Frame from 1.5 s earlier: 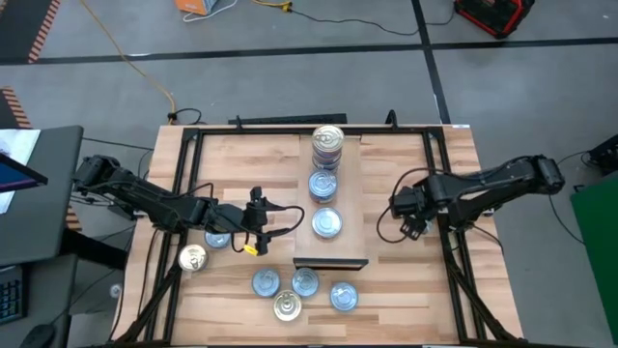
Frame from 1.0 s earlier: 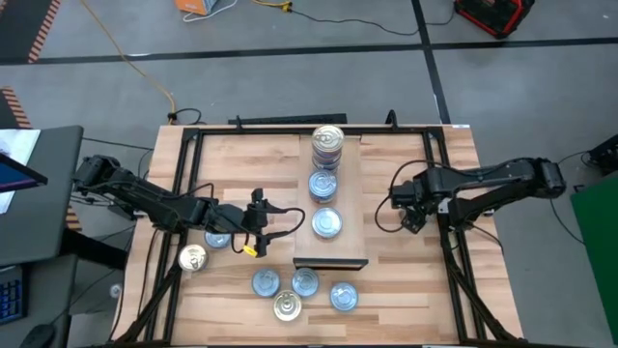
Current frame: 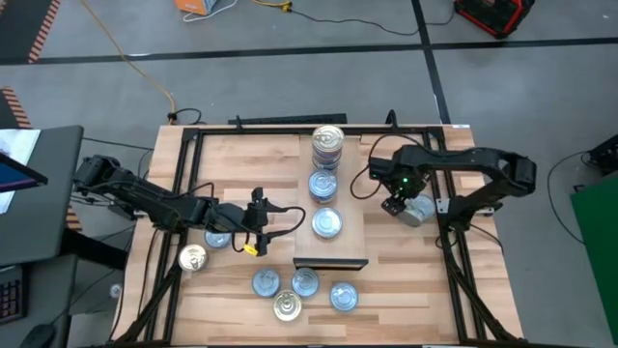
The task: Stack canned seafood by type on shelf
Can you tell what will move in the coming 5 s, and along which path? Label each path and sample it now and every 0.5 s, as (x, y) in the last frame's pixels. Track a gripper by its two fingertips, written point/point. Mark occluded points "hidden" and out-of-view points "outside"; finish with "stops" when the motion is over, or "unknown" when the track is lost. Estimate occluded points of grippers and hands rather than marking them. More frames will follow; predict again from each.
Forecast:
silver seafood can: (411, 213) hidden hidden hidden hidden (388, 203) (349, 224) (329, 221) stops
robot's right gripper: (403, 210)/(415, 198) (411, 218)/(420, 203) (424, 226)/(431, 209) (428, 224)/(432, 214) (422, 212)/(425, 204) (396, 204)/(399, 196) (357, 232)/(357, 223) (335, 222)/(338, 216) (334, 216)/(338, 209) (332, 212)/(339, 205) (353, 205)/(358, 192)

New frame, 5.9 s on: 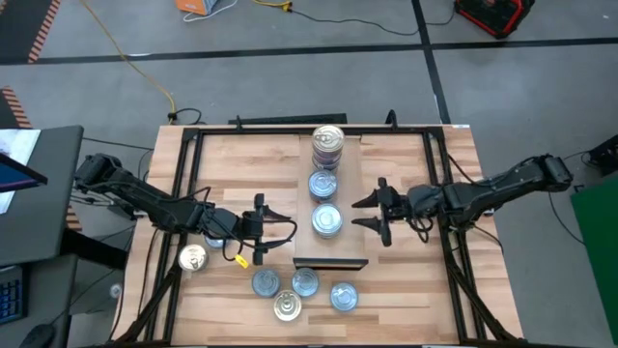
blue-label silver can: (218, 236) hidden hidden hidden (220, 225) (230, 218) hidden (286, 187) (297, 183) (316, 178) (316, 178)
robot's left gripper: (291, 220)/(291, 239) (274, 228)/(274, 246) (240, 241)/(245, 256) (214, 214)/(223, 227) (220, 205)/(230, 217) (236, 207)/(245, 219) (241, 214)/(244, 219) (274, 182)/(277, 186) (308, 176)/(310, 179) (320, 169)/(322, 171) (318, 166)/(321, 168)
robot's right gripper: (352, 222)/(352, 207) (366, 220)/(364, 204) (373, 212)/(371, 195) (367, 225)/(364, 209) stops

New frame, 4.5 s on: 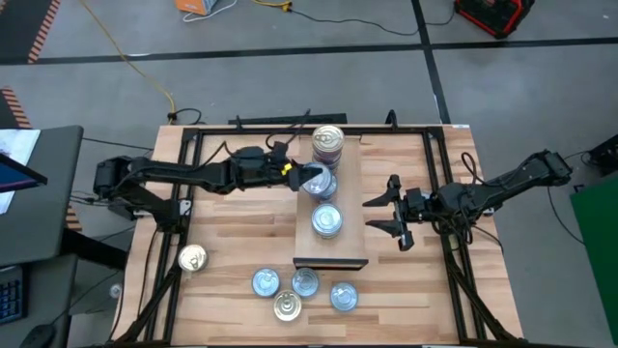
robot's left gripper: (320, 169)/(322, 171) (318, 166)/(321, 168) (316, 166)/(321, 168) (316, 167)/(321, 169) (314, 167)/(320, 170) (313, 170)/(321, 175) (315, 170)/(319, 171) (324, 174)/(327, 175) (324, 171)/(329, 175) (322, 170)/(331, 180) (320, 167)/(332, 180)

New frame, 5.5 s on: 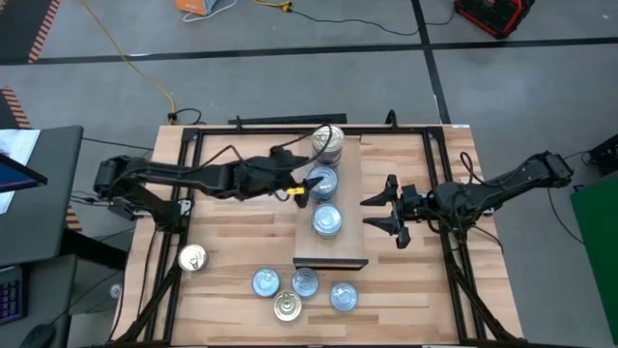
gold-lidded can: (193, 258) (193, 258) (193, 258) hidden hidden hidden hidden hidden hidden hidden (249, 208)
robot's left gripper: (311, 161)/(323, 179) (273, 222)/(279, 245) (214, 237)/(223, 257) (193, 237)/(199, 258) (219, 220)/(225, 239) (235, 200)/(245, 218) (214, 205)/(232, 216) (218, 212)/(238, 223) (219, 227)/(238, 238) (221, 232)/(236, 241) (244, 205)/(251, 213)

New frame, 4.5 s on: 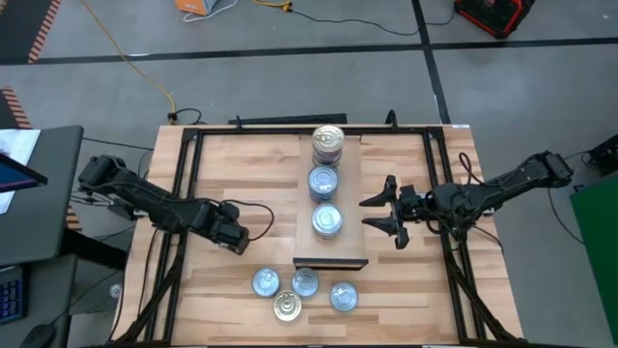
gold-lidded can: hidden (249, 208) (282, 172) (315, 136) (325, 132) (328, 136) (328, 134) stops
robot's left gripper: (221, 232)/(236, 241) (244, 205)/(251, 213) (273, 150)/(278, 157) (310, 126)/(313, 132) (325, 128)/(329, 131) (325, 129)/(328, 133) (324, 124)/(328, 132) (313, 105)/(317, 120) (270, 161)/(274, 183) (238, 224)/(243, 242) (239, 270)/(241, 289)
robot's right gripper: (362, 221)/(360, 204) (363, 218)/(361, 202) (364, 180)/(366, 166) (368, 169)/(372, 156) (382, 167)/(385, 154) (382, 167)/(385, 153) (382, 167)/(385, 153) (382, 167)/(385, 154) (381, 170)/(384, 157) (381, 171)/(384, 158) (373, 170)/(376, 157)

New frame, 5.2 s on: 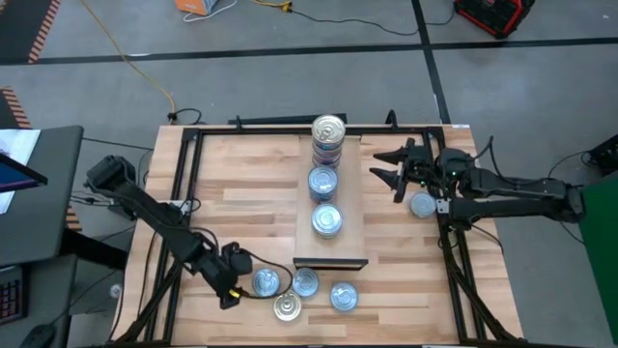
teal-label silver can: (266, 282) (267, 282) (268, 282) (264, 281) (254, 281) (246, 280) (244, 277) (246, 282) (247, 286) (248, 288) (245, 277)
robot's left gripper: (248, 273)/(248, 294) (248, 262)/(252, 282) (250, 259)/(254, 278) (252, 260)/(256, 280) (248, 260)/(252, 279) (237, 257)/(242, 276) (234, 255)/(241, 273) (241, 262)/(246, 282) (240, 268)/(244, 285) (243, 265)/(246, 274) (239, 260)/(239, 260)

